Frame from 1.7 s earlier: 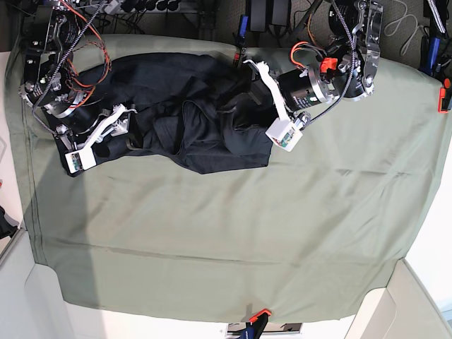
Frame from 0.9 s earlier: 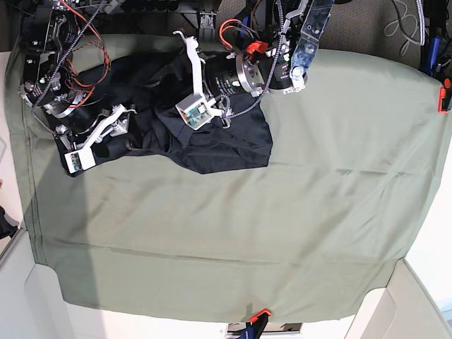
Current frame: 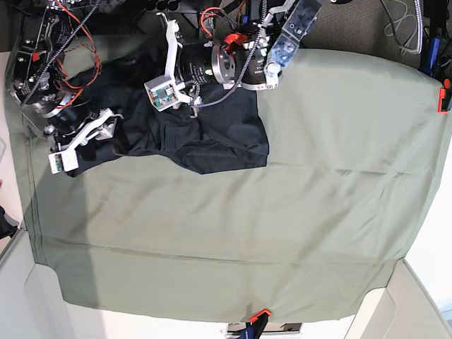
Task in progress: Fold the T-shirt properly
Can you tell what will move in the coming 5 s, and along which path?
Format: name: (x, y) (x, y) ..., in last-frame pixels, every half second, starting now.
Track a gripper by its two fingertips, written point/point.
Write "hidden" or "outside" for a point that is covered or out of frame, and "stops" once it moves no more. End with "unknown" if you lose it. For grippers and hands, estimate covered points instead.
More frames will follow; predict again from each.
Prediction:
dark navy T-shirt: (170, 114) (170, 114) (170, 113) (170, 112) (170, 112) (149, 119) (151, 122) (173, 120) (181, 120) stops
robot's left gripper: (123, 80)/(114, 54) (120, 63)/(113, 37) (152, 79)/(143, 55) (211, 135)/(196, 117) (243, 137)/(227, 121) (286, 152)/(269, 138) (286, 143)/(269, 129) (285, 140)/(269, 126) (282, 137)/(266, 123) stops
robot's right gripper: (113, 160)/(85, 162) (61, 165)/(34, 164) (61, 138)/(36, 135) (90, 137)/(64, 139) (87, 138)/(85, 138) (48, 165)/(47, 164) (65, 170)/(63, 170) (156, 147)/(154, 147) (216, 131)/(189, 143) (270, 112)/(242, 133) (186, 166)/(176, 169)

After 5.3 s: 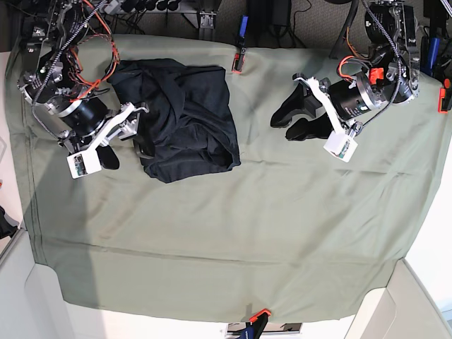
dark navy T-shirt: (181, 119) (181, 119) (181, 119) (181, 119) (181, 119) (181, 119) (182, 119) (186, 121) (205, 133) (226, 144) (241, 146)
robot's left gripper: (282, 135)/(266, 121) (281, 136)/(265, 122) (279, 137)/(264, 123) (284, 136)/(269, 122) (284, 136)/(269, 122) (263, 119)/(253, 106) (158, 49)/(157, 45) (174, 68)/(173, 67) (219, 129)/(219, 128) (257, 147)/(257, 146) (264, 154)/(264, 153)
robot's right gripper: (142, 164)/(112, 170) (220, 107)/(192, 125) (265, 71)/(241, 97) (153, 158)/(151, 159) (193, 125)/(192, 125) (229, 138)/(229, 138) (152, 223)/(152, 223) (162, 208)/(162, 208) (173, 195)/(173, 195) (180, 178)/(180, 178) (197, 139)/(197, 139)

